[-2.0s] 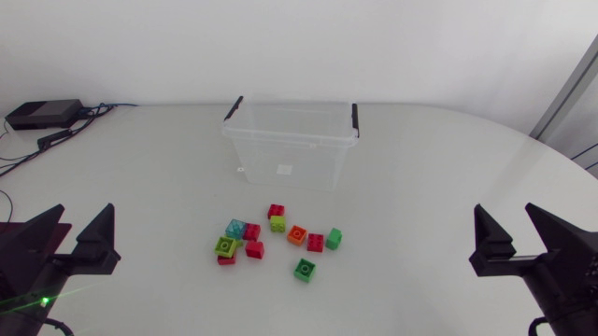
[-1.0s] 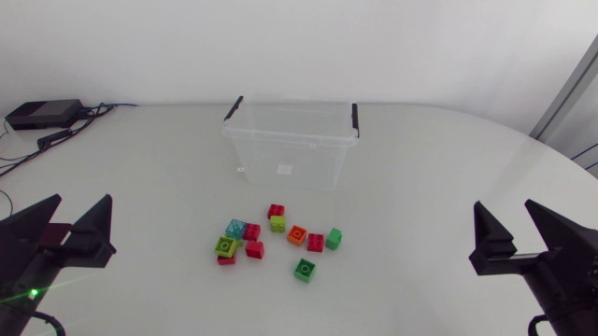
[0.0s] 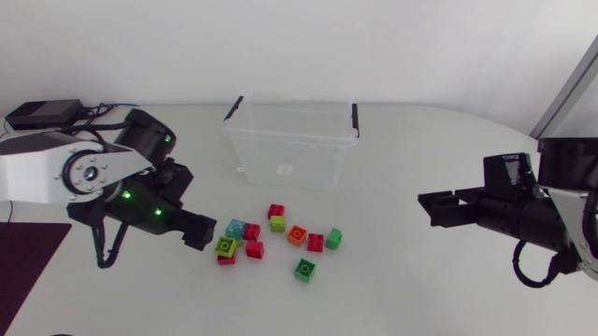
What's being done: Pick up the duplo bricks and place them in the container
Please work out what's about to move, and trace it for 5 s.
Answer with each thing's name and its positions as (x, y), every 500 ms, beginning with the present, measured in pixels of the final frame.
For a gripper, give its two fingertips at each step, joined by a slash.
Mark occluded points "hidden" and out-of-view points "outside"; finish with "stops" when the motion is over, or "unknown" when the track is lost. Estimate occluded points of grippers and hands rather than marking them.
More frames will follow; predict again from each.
lime green duplo brick: (225, 246) (225, 246) (225, 246) (219, 243) (215, 189) (230, 134) (262, 118) (268, 169) stops
green duplo brick: (334, 239) (334, 239) (334, 239) (334, 239) (334, 239) (334, 236) (341, 198) (342, 122) (332, 137) (322, 153) (314, 166)
robot's left gripper: (177, 230)/(213, 245) (208, 239)/(239, 255) (216, 241)/(235, 250) (213, 242)/(226, 249) (207, 188)/(221, 193) (223, 125)/(237, 128) (253, 109)/(267, 111) (235, 110)/(268, 117) (206, 175)/(238, 197) (216, 216)/(242, 234) (224, 227)/(245, 240)
robot's right gripper: (414, 202)/(452, 198) (388, 230)/(422, 216) (372, 248)/(398, 222) (341, 256)/(362, 227) (326, 259)/(343, 232) (331, 250)/(338, 239) (337, 213)/(346, 202) (335, 126)/(346, 116) (317, 119)/(327, 112) (316, 118)/(345, 96) (328, 194)/(356, 163)

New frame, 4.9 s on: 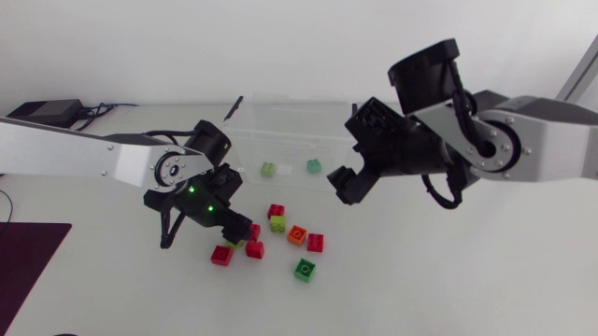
translucent blue duplo brick: hidden hidden (235, 174) (243, 105) (264, 113) (281, 141) (292, 158) stops
red duplo brick: (316, 243) (316, 243) (316, 243) (316, 239) (317, 213) (321, 153) (318, 108) (326, 148) (321, 156) stops
red duplo brick: (221, 256) (221, 256) (221, 256) (221, 256) (221, 256) (221, 256) (221, 256) (221, 256) hidden (221, 245) (214, 187)
robot's left gripper: (222, 227)/(245, 241) (238, 233)/(248, 240) (227, 180)/(239, 186) (239, 109)/(252, 113) (259, 111)/(271, 114) (231, 101)/(261, 108) (197, 184)/(227, 203) (200, 228)/(227, 248) (206, 258)/(232, 274) (219, 254)/(229, 260) (209, 179)/(222, 185)
robot's right gripper: (326, 183)/(354, 153) (322, 244)/(342, 210) (315, 257)/(330, 224) (315, 254)/(321, 237) (324, 235)/(329, 221) (328, 161)/(336, 149) (317, 120)/(326, 112) (316, 119)/(338, 102) (308, 153)/(336, 123) (311, 253)/(332, 215) (305, 283)/(322, 253)

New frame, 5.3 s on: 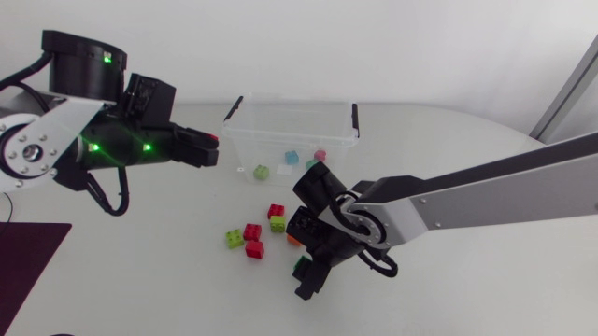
red duplo brick: (209, 144) (239, 109) (265, 137) (278, 153) (273, 152) stops
green duplo brick: (303, 269) (312, 249) (324, 170) (324, 113) (303, 129) (287, 174) stops
lime green duplo brick: (234, 239) (234, 239) (234, 239) (234, 239) (234, 239) (230, 232) (223, 215) (215, 198) (223, 141) (245, 111) (278, 141)
orange duplo brick: (296, 235) (296, 235) (296, 235) (296, 235) (296, 235) (296, 235) (296, 235) (296, 235) hidden (305, 224) (317, 180)
robot's left gripper: (205, 144)/(219, 149) (234, 111)/(246, 115) (247, 107)/(271, 112) (206, 117)/(234, 132) (212, 198)/(227, 226) (224, 227)/(233, 257) (236, 232)/(241, 248) (218, 211)/(222, 221) (228, 142)/(235, 150) (241, 96)/(251, 100) (250, 101)/(273, 110)
robot's right gripper: (301, 280)/(314, 257) (313, 264)/(321, 251) (333, 196)/(343, 185) (319, 124)/(329, 116) (307, 113)/(327, 100) (302, 140)/(332, 116) (308, 228)/(331, 198) (298, 258)/(316, 229) (291, 249)/(306, 225) (295, 244)/(302, 233) (319, 199)/(326, 189)

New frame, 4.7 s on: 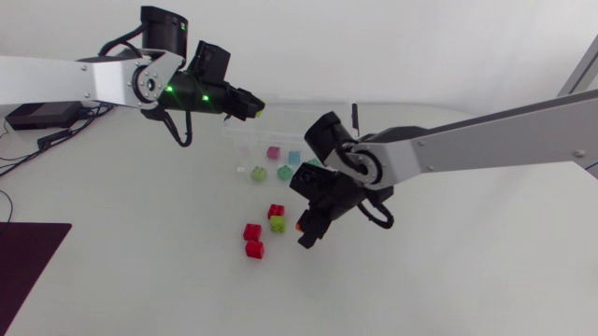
lime green duplo brick: (256, 109) (292, 161) (292, 161) (278, 163) (272, 163) (272, 163) (272, 163) (272, 163) (272, 163) (272, 163) (285, 161)
orange duplo brick: (305, 224) (325, 151) (322, 103) (307, 147) (301, 171) hidden hidden (301, 171) (301, 171) hidden (301, 171)
lime green duplo brick: (278, 224) (278, 224) (278, 224) (278, 224) (278, 224) (278, 224) (278, 224) (277, 224) (280, 215) (304, 169) (319, 98)
red duplo brick: (252, 232) (252, 232) (252, 232) (252, 232) (252, 233) (253, 236) (231, 204) (221, 149) (232, 100) (264, 140) (276, 161)
robot's left gripper: (255, 106)/(265, 110) (240, 104)/(266, 116) (224, 177)/(240, 205) (234, 214)/(238, 245) (248, 221)/(247, 252) (253, 229)/(252, 248) (231, 212)/(231, 224) (219, 148)/(222, 159) (235, 85)/(243, 94) (252, 100)/(269, 114) (219, 135)/(237, 169)
robot's right gripper: (303, 233)/(310, 223) (323, 161)/(331, 152) (319, 111)/(328, 104) (302, 116)/(322, 102) (296, 153)/(321, 129) (293, 225)/(310, 195) (279, 238)/(293, 208) (277, 245)/(286, 223) (280, 238)/(284, 228) (307, 184)/(312, 175) (318, 114)/(325, 107)

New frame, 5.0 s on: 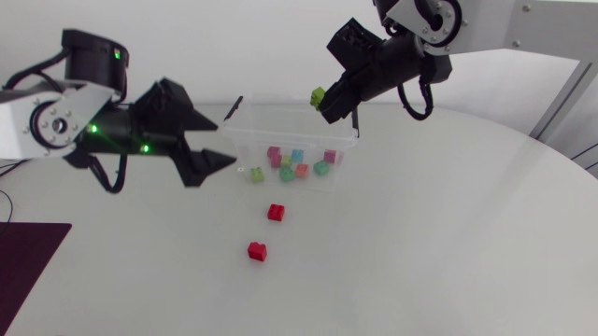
green duplo brick: (321, 168) (321, 168) (329, 166) (331, 176) (334, 180) hidden hidden hidden hidden (334, 174) (334, 174)
red duplo brick: (330, 156) (330, 156) (331, 158) (335, 166) (338, 168) hidden hidden hidden (336, 161) stops
red duplo brick: (273, 152) (273, 152) (274, 153) (281, 157) stops
lime green duplo brick: (285, 161) (285, 161) (285, 162) (288, 167) (295, 172) (300, 174) hidden hidden hidden hidden hidden
orange duplo brick: (301, 171) (301, 171) (304, 179) (304, 185) (307, 186) (308, 186) hidden hidden hidden hidden hidden
lime green duplo brick: (319, 98) (311, 126) (313, 157) hidden (321, 169) (321, 169) hidden hidden hidden hidden hidden
red duplo brick: (276, 161) (276, 161) (276, 161) (278, 166) (282, 169) (283, 170) hidden hidden hidden hidden hidden
red duplo brick: (257, 251) (257, 251) (257, 251) (257, 251) (259, 254) (252, 248) (219, 213) (178, 171) (157, 148) (162, 108) (162, 107)
robot's left gripper: (219, 135)/(237, 169) (240, 227)/(239, 266) (254, 239)/(251, 274) (262, 250)/(259, 274) (263, 254)/(260, 272) (260, 258)/(259, 267) (227, 215)/(227, 226) (183, 172)/(186, 183) (162, 139)/(167, 149) (170, 110)/(177, 117) (170, 109)/(177, 117)
robot's right gripper: (318, 114)/(325, 107) (308, 121)/(320, 112) (298, 141)/(322, 118) (285, 198)/(304, 169) (303, 153)/(325, 126) (289, 198)/(307, 164) (313, 188)/(321, 175) (279, 225)/(286, 205) (272, 229)/(281, 207) (271, 232)/(280, 209) (269, 236)/(279, 208)

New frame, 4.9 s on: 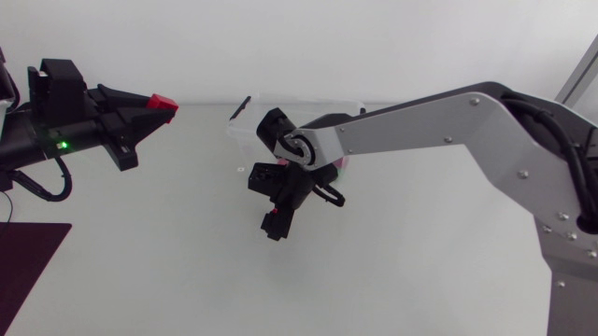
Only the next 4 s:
red duplo brick: (162, 107) (162, 107) (162, 107) (207, 101) (252, 94) (272, 160) stops
red duplo brick: (278, 214) (279, 217) (278, 217) (297, 174) (316, 131) (324, 98) (320, 168) (318, 170) (316, 172)
robot's left gripper: (170, 109)/(177, 117) (170, 109)/(177, 117) (170, 109)/(176, 117) (205, 108)/(212, 115) (254, 98)/(261, 103) (241, 97)/(268, 113) (170, 81)/(210, 102) (92, 110)/(144, 128) (49, 132)/(112, 151)
robot's right gripper: (269, 238)/(278, 212) (268, 231)/(283, 203) (270, 233)/(284, 212) (281, 217)/(289, 206) (317, 143)/(328, 133) (322, 109)/(334, 101) (311, 122)/(335, 107) (371, 80)/(417, 60) (460, 112)/(523, 93)

